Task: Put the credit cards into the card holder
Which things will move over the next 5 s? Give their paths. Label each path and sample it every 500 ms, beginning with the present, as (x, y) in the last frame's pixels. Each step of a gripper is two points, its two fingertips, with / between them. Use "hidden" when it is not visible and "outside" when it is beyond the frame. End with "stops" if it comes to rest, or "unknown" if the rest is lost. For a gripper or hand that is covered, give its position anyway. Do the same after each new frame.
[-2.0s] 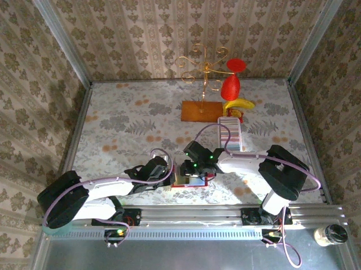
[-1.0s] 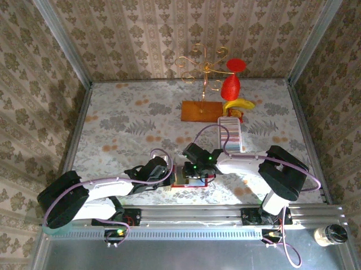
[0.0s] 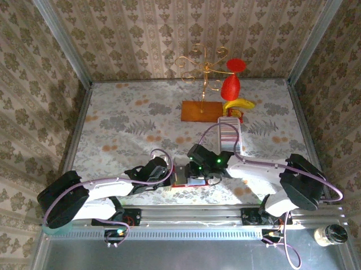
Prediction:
robot's left gripper: (174, 177)/(175, 176) (174, 177)/(176, 176) (172, 177)/(175, 177) (173, 177)/(175, 177) (169, 176)/(172, 176) (160, 175)/(163, 175) (155, 176)/(161, 175) (155, 171)/(164, 169) (168, 169)/(176, 168) (171, 172)/(180, 173) (173, 176)/(181, 177)
robot's right gripper: (188, 174)/(196, 174) (195, 179)/(203, 180) (191, 178)/(200, 179) (183, 176)/(192, 178) (177, 175)/(186, 177) (171, 174)/(179, 175) (164, 170)/(173, 172) (187, 148)/(199, 144) (220, 159)/(226, 143) (228, 163)/(228, 146) (230, 161)/(229, 144)

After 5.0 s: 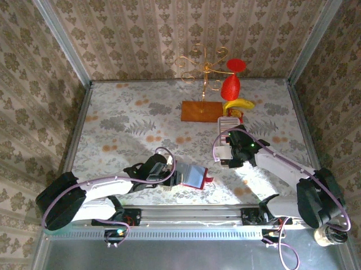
black credit card: hidden hidden hidden hidden hidden (214, 147) (201, 162) (193, 172) stops
robot's right gripper: (230, 161)/(229, 144) (231, 160)/(229, 145) (232, 158)/(230, 151) (232, 156)/(232, 153) (231, 155)/(231, 155) (221, 153)/(221, 153) (200, 166)/(200, 166) (196, 172)/(196, 172) stops

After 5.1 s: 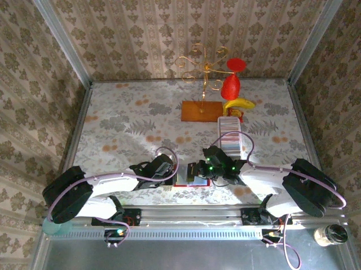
robot's right gripper: (193, 172)/(193, 172) (192, 175)/(194, 175) (194, 175)/(194, 175) (195, 175)/(196, 176) (192, 175)/(193, 175) (194, 177)/(200, 178) (191, 177)/(196, 178) (194, 177)/(198, 178) (190, 177)/(192, 177) (189, 177)/(193, 177) (198, 179)/(206, 179)

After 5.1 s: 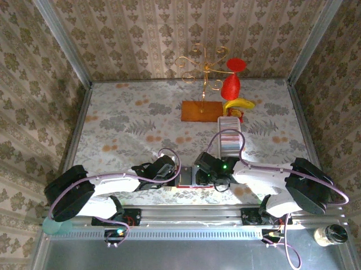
robot's left gripper: (176, 177)/(179, 177) (176, 177)/(179, 177) (176, 177)/(179, 178) (175, 178)/(178, 178) (168, 176)/(172, 176) (156, 172)/(164, 172) (165, 170)/(174, 171) (178, 173)/(183, 174) (178, 176)/(183, 177) (177, 177)/(181, 178) (172, 177)/(178, 177)
robot's right gripper: (200, 180)/(208, 180) (197, 180)/(207, 180) (190, 177)/(200, 178) (185, 175)/(194, 177) (179, 175)/(188, 177) (172, 170)/(181, 173) (188, 149)/(198, 146) (214, 164)/(217, 148) (231, 156)/(230, 140) (231, 158)/(228, 142) (230, 161)/(227, 145)

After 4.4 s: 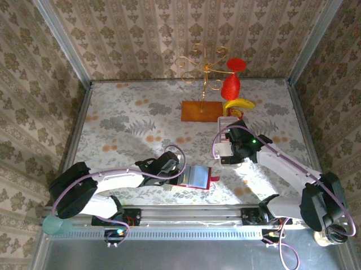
robot's left gripper: (178, 176)/(182, 177) (173, 178)/(178, 178) (170, 175)/(176, 176) stops
robot's right gripper: (231, 157)/(229, 140) (230, 160)/(227, 144) (230, 159)/(227, 148) (230, 158)/(228, 152) (230, 157)/(229, 154) (231, 156)/(230, 153) (232, 158)/(231, 155) (231, 161)/(228, 148) (230, 157)/(229, 151) (231, 156)/(230, 153) (231, 155)/(231, 153)

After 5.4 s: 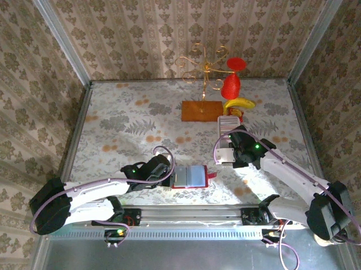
black credit card: hidden (222, 151) (210, 163) (197, 170) (192, 172) (190, 173) (189, 174) (188, 175) stops
robot's right gripper: (232, 156)/(232, 156) (224, 154)/(224, 154) (213, 162)/(213, 162) (199, 170)/(199, 170) (194, 172)/(194, 172) (192, 172)/(192, 172) (191, 174)/(191, 174) (190, 175)/(190, 175) (190, 175)/(190, 175) (192, 178)/(195, 179) (188, 177)/(192, 178)

